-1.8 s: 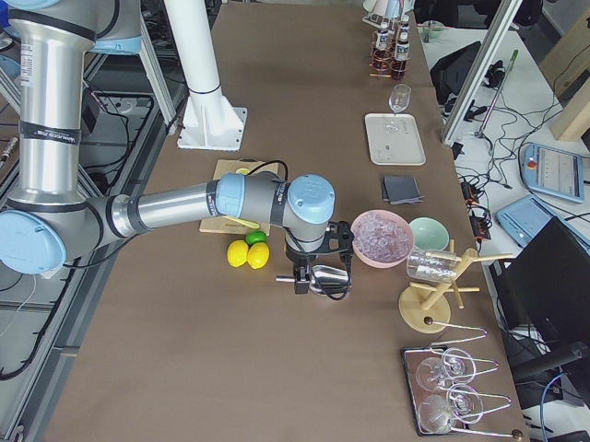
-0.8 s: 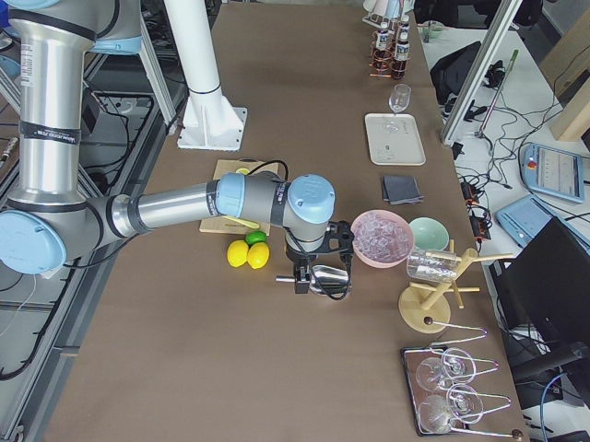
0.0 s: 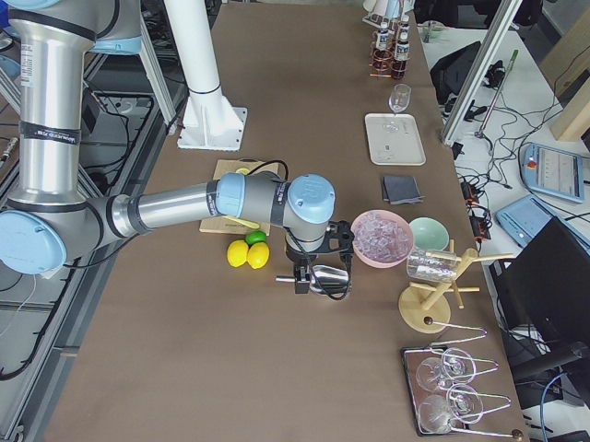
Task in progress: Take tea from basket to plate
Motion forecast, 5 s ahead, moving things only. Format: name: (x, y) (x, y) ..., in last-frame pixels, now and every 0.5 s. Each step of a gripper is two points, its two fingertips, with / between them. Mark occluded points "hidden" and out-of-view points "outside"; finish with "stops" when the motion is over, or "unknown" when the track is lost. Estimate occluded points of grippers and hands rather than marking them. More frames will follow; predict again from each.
copper wire basket: (388, 52) (388, 52) (388, 52) (388, 52) (388, 52) (388, 52) (388, 52) (388, 52) (387, 48) (385, 42) (380, 39)
tea bottle with white cap: (400, 56) (400, 56) (400, 56) (400, 56) (400, 56) (400, 56) (400, 56) (400, 56) (400, 52) (399, 47) (394, 43)
tea bottle with white cap: (381, 47) (381, 47) (381, 47) (381, 47) (381, 47) (381, 47) (381, 47) (381, 47) (380, 43) (378, 37) (373, 33)
tea bottle with white cap: (399, 41) (399, 41) (399, 41) (399, 41) (399, 41) (399, 41) (399, 41) (399, 41) (398, 36) (396, 31) (390, 27)
robot's left gripper: outside outside outside outside/(378, 2) outside outside outside/(391, 0) (408, 2)/(390, 4) (403, 5)/(394, 6) outside outside

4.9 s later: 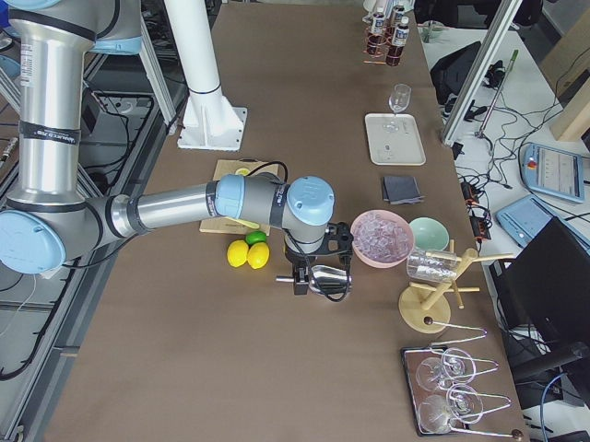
copper wire basket: (383, 38) (369, 42) (354, 47) (342, 60) (332, 73) (323, 86) (313, 98) (304, 111) (300, 114) stops
tea bottle with white cap: (397, 42) (384, 47) (371, 51) (359, 64) (348, 80) (338, 93) (329, 105) (320, 117) (317, 121) (316, 124) (316, 126)
tea bottle with white cap: (376, 32) (362, 36) (348, 40) (336, 53) (326, 67) (317, 79) (307, 92) (296, 104) (293, 108) (291, 110) (290, 112)
tea bottle with white cap: (394, 26) (378, 29) (363, 33) (351, 44) (345, 56) (337, 69) (326, 82) (316, 94) (313, 96) (311, 98) (310, 100)
robot's left gripper: outside outside outside (353, 9)/(348, 10) (345, 22)/(340, 23) (338, 35)/(332, 36) (326, 47)/(321, 47) (315, 57)/(310, 58) (309, 63)/(304, 63) (308, 65)/(302, 66) (307, 69)/(301, 69)
robot's right gripper: (296, 255)/(298, 288) (296, 255)/(298, 288) (295, 255)/(297, 288) (293, 255)/(295, 288) (292, 255)/(294, 288) (292, 255)/(294, 288) (292, 255)/(294, 288) (292, 255)/(293, 289) (292, 259)/(292, 293) (289, 264)/(287, 299) (294, 252)/(291, 286)

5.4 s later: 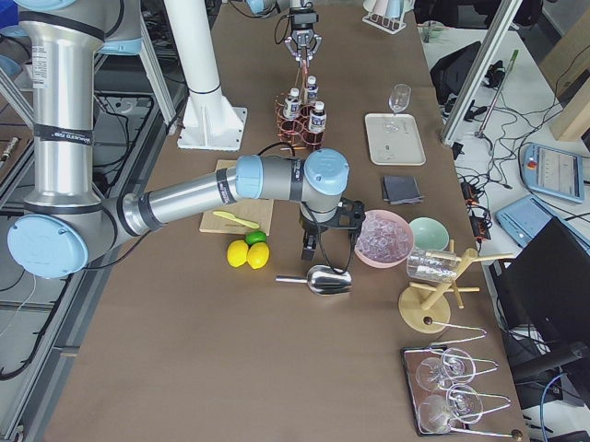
tea bottle with white cap: (315, 128) (315, 128) (315, 128) (315, 128) (315, 128) (315, 128) (315, 128) (314, 126) (312, 123) (310, 120) (316, 113)
robot's right gripper: (314, 223)/(308, 253) (335, 179)/(324, 203) (338, 131)/(324, 147) (330, 105)/(318, 119) (323, 103)/(313, 115) (323, 100)/(313, 112) (321, 101)/(313, 111) (319, 103)/(312, 112) (317, 107)/(313, 111) (313, 102)/(309, 106) (309, 81)/(304, 85)

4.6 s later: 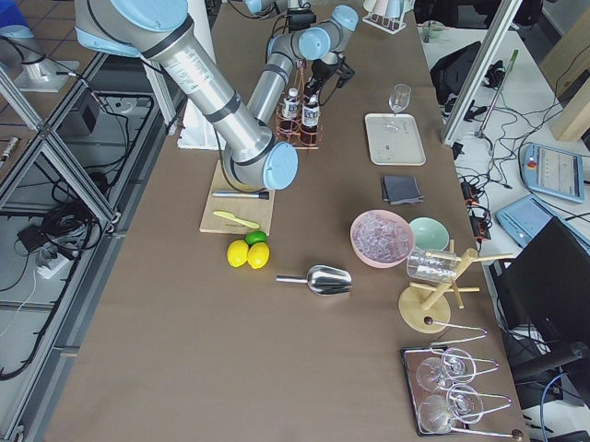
copper wire basket: (298, 120) (299, 120) (300, 120) (302, 117) (307, 108) (313, 99) (325, 81) (338, 62) (355, 54) (371, 46) (382, 43)
tea bottle with white cap: (310, 120) (318, 111) (325, 103) (338, 101) (364, 116) (390, 130) (395, 133) (396, 134) (402, 135) stops
tea bottle with white cap: (289, 114) (290, 115) (292, 115) (294, 112) (299, 103) (303, 93) (319, 76) (337, 57) (354, 48) (367, 39) (376, 38)
tea bottle with white cap: (309, 102) (309, 102) (310, 102) (311, 100) (316, 91) (320, 82) (334, 65) (349, 47) (367, 40) (381, 32) (391, 32)
robot's left gripper: (304, 71)/(298, 71) (304, 71)/(298, 72) (304, 71)/(298, 72) (304, 71)/(298, 71) (306, 65)/(300, 66) (315, 47)/(310, 47) (332, 26)/(327, 27) (353, 8)/(348, 10) (371, 1)/(366, 3) outside outside
robot's right gripper: (310, 98)/(306, 102) (309, 79)/(305, 82) (315, 68)/(310, 72) (345, 70)/(341, 74) (380, 89)/(376, 94) (393, 109)/(390, 114) (397, 115)/(394, 120) (394, 113)/(391, 119) (396, 99)/(389, 114) (382, 89)/(375, 105) (362, 110)/(358, 127)

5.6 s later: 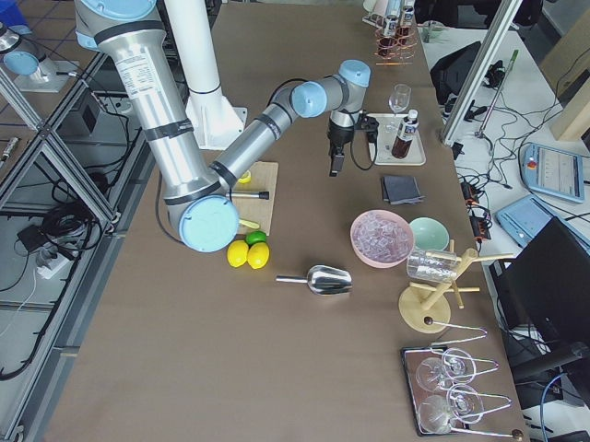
copper wire basket: (394, 41) (392, 44) (391, 47) (388, 49) (386, 51) stops
tea bottle with white cap: (387, 37) (386, 39) (384, 42) (382, 45) (379, 47) stops
tea bottle with white cap: (402, 31) (400, 34) (399, 37) (397, 39) stops
robot's left gripper: outside outside outside (403, 2)/(399, 3) (408, 1)/(395, 4) outside/(391, 2) (401, 1)/(382, 4) outside outside outside outside
robot's right gripper: (331, 156)/(333, 175) (310, 208)/(315, 231) (286, 242)/(290, 270) (278, 265)/(281, 297) (278, 274)/(280, 307) (273, 293)/(277, 326) (270, 291)/(272, 325) (270, 282)/(269, 315) (280, 270)/(279, 302) (281, 267)/(280, 299) (281, 265)/(281, 296)

